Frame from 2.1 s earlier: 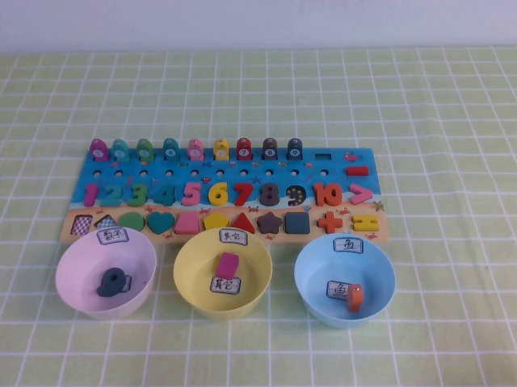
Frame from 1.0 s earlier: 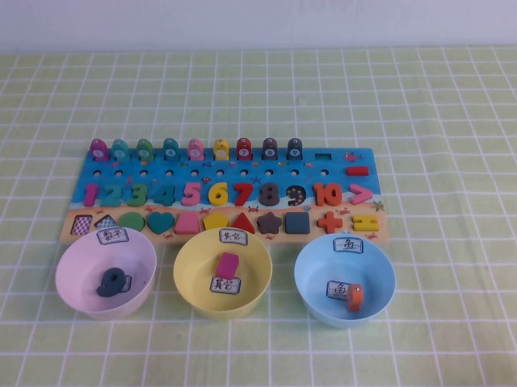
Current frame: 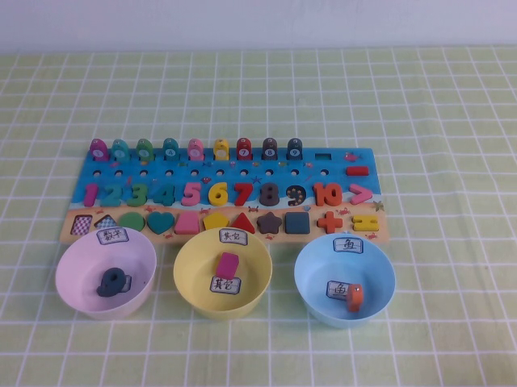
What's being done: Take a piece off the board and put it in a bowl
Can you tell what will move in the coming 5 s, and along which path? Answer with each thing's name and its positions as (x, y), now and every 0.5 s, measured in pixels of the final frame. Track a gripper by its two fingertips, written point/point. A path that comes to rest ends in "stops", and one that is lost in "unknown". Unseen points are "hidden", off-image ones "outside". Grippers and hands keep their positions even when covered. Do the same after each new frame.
robot's left gripper: outside outside outside (35, 166)/(35, 166) (82, 174)/(82, 174) (134, 199)/(134, 199) (152, 173)/(177, 183) (154, 190)/(178, 200) (154, 195)/(178, 205) (156, 198)/(170, 204) (156, 197)/(170, 203)

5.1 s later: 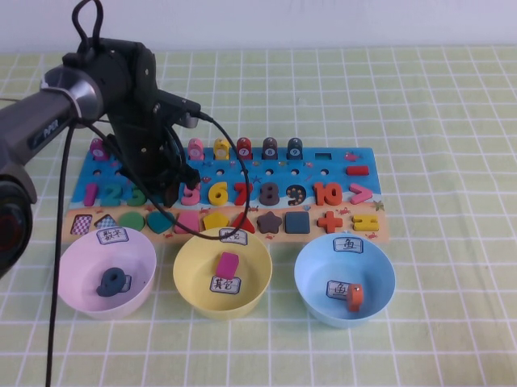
teal number 4 piece: (164, 194) (157, 148) hidden (120, 283) (129, 293) stops
robot's left gripper: (156, 194)/(170, 201) (147, 145)/(162, 152) (94, 221)/(111, 230) (109, 272)/(125, 280) (111, 253)/(133, 265) (58, 211)/(58, 211) (11, 321)/(12, 322) (0, 309)/(1, 309) outside (7, 372)/(7, 372) (7, 372)/(7, 372)

